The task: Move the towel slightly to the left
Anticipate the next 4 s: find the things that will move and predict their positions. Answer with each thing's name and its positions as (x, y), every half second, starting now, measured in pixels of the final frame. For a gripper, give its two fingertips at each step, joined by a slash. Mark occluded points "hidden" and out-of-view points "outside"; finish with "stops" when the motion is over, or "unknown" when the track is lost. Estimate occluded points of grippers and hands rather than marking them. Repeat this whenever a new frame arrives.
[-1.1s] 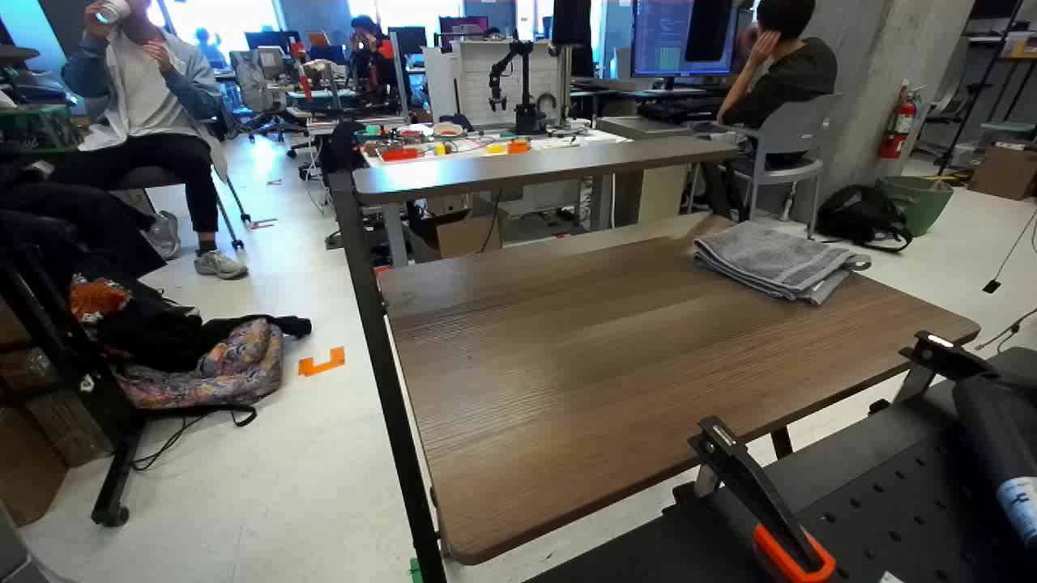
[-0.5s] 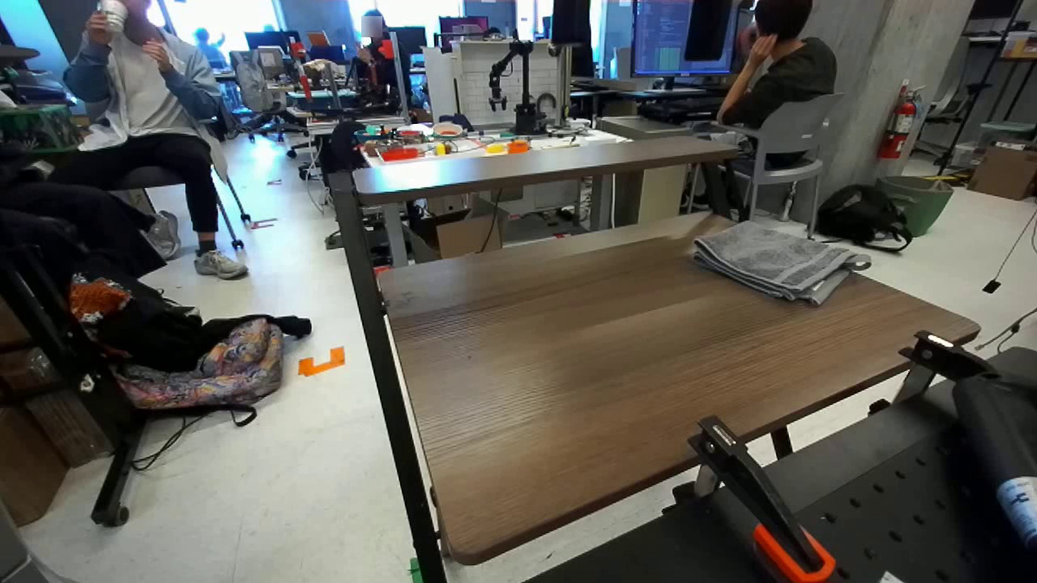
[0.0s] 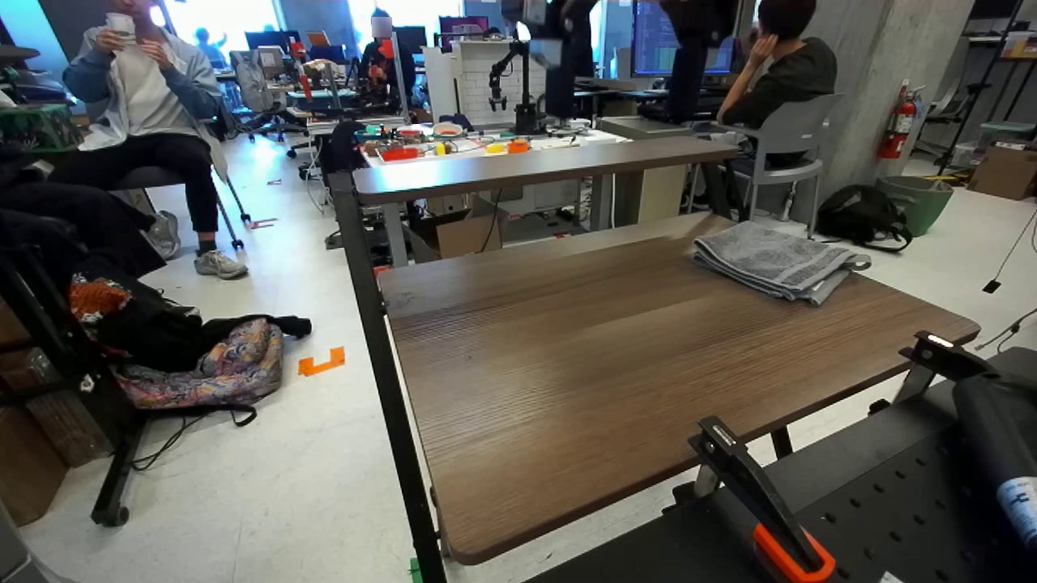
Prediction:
folded gray towel: (779, 261) (779, 261) (779, 261) (779, 261) (779, 261) (779, 261) (779, 261) (769, 267) (752, 294)
gripper: (679, 111)/(569, 116) (699, 186)/(610, 202) (731, 161)/(653, 170) (790, 144)/(716, 151) (852, 149)/(775, 155) (862, 216)/(787, 216) (849, 259)/(779, 257) (832, 275)/(764, 273) (819, 301)/(750, 301)

